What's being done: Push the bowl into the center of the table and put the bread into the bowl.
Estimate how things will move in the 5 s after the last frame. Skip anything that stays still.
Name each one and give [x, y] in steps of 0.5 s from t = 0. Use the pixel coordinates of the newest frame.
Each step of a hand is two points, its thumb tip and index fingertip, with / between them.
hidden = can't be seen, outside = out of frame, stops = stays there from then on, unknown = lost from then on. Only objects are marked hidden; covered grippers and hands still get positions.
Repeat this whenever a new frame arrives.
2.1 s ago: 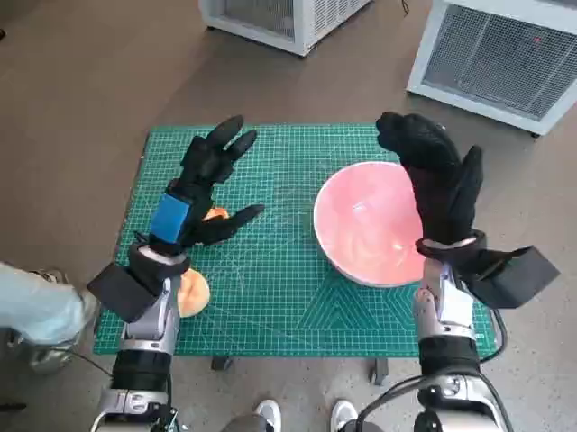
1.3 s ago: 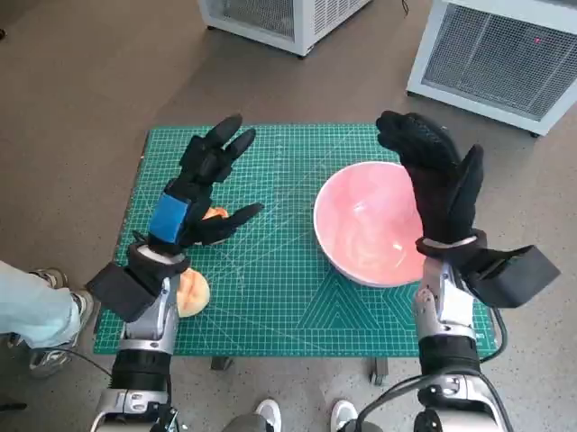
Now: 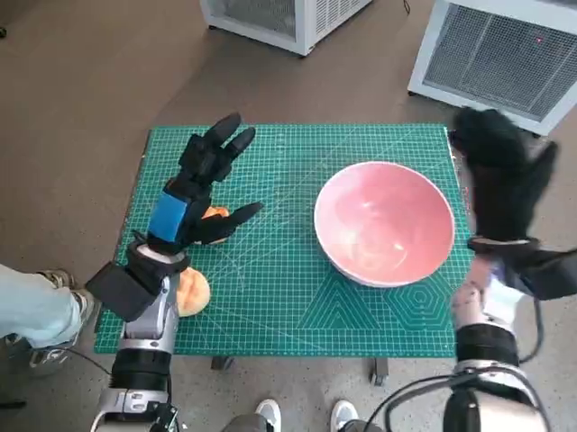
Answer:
pink bowl: [383, 224] [383, 224] [383, 224] [378, 223] [364, 219] [334, 217] [319, 218] stops
hand on the left: [261, 205]/[253, 130] [259, 204]/[250, 128] [258, 203]/[248, 128] [254, 204]/[244, 129] [245, 207]/[237, 131] [239, 214]/[229, 138] [232, 214]/[221, 139] [232, 213]/[219, 138] [238, 211]/[227, 136] [248, 209]/[239, 134] [250, 208]/[246, 129]
hand on the right: [554, 143]/[469, 110] [573, 162]/[521, 132] [552, 172]/[508, 151] [520, 175]/[477, 162] [488, 170]/[444, 158] [459, 158]/[416, 147] [442, 154]/[399, 145] [452, 145]/[408, 136] [463, 134]/[408, 116] [467, 129]/[392, 100] [470, 146]/[381, 111]

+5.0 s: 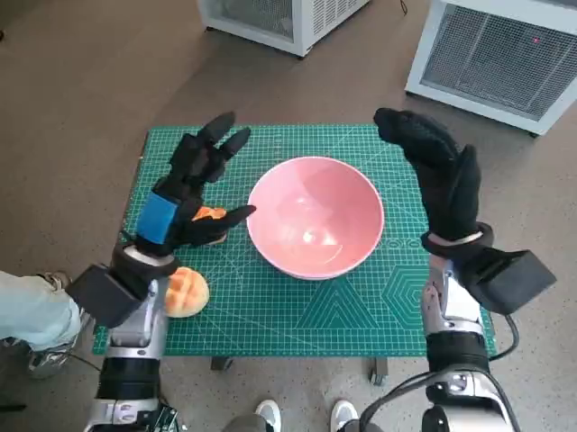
oblong bread roll: [193, 225] [193, 225] [193, 225] [193, 225] [193, 225] [193, 225] [193, 219] [206, 205] [229, 190] [253, 176] [300, 204]
hand on the left: [254, 208]/[249, 130] [191, 210]/[200, 122] [183, 220]/[195, 138] [179, 231]/[194, 156] [186, 241]/[205, 174] [200, 245]/[217, 192] [203, 239]/[219, 198] [210, 227]/[233, 186] [226, 213]/[259, 168] [242, 199]/[285, 150] [282, 223]/[332, 189]
hand on the right: [470, 146]/[381, 111] [467, 147]/[380, 111] [468, 145]/[381, 110] [470, 144]/[383, 109] [472, 142]/[385, 108] [474, 141]/[385, 107] [478, 141]/[388, 106] [481, 141]/[391, 106] [482, 141]/[391, 106] [482, 141]/[391, 107] [485, 146]/[395, 110]

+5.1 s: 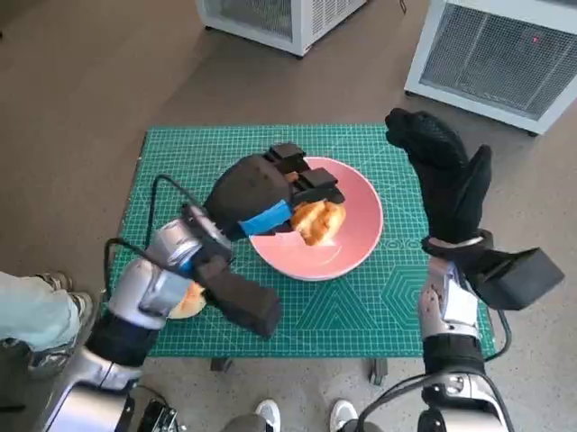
oblong bread roll: [309, 211] [312, 214] [315, 233] [332, 223] [323, 233] [319, 234] stops
round bread bun: [181, 293] [181, 293] [181, 293] [181, 293] [181, 293] [181, 293] [181, 293] [181, 293] [182, 292] [182, 279] [183, 228]
hand on the left: [290, 229]/[342, 198] [291, 234]/[345, 200] [282, 253]/[339, 186] [211, 261]/[266, 176] [163, 279]/[218, 191] [163, 300]/[214, 219] [166, 322]/[214, 247] [176, 335]/[221, 266] [187, 325]/[224, 278] [190, 302]/[218, 274] [194, 251]/[219, 223]
hand on the right: [486, 147]/[396, 111] [487, 153]/[397, 115] [489, 151]/[398, 114] [479, 153]/[390, 116] [471, 152]/[385, 117] [472, 149]/[385, 115] [474, 146]/[385, 112] [475, 145]/[386, 113] stops

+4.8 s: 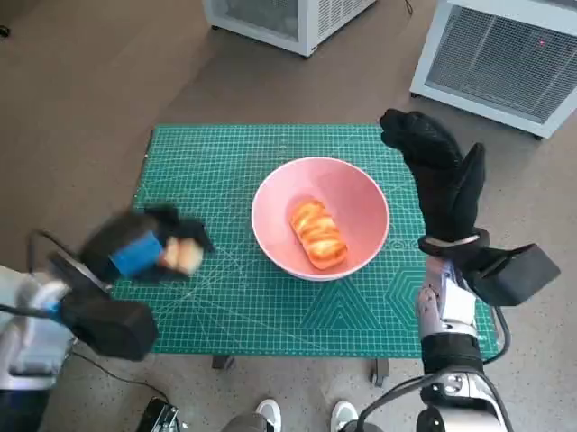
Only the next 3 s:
round bread bun: [177, 253] [197, 178] [277, 166] [321, 185] [331, 198] [342, 212] [340, 210]
hand on the left: [184, 275]/[211, 247] [213, 203]/[234, 174] [287, 189]/[316, 166] [325, 207]/[356, 183] [324, 214]/[362, 170] [323, 220]/[368, 158] [306, 191]/[324, 97]
hand on the right: [480, 144]/[389, 111] [477, 146]/[388, 113] [480, 147]/[392, 114] [488, 153]/[399, 119] [492, 153]/[402, 117] [496, 153]/[405, 116] [499, 143]/[405, 108]

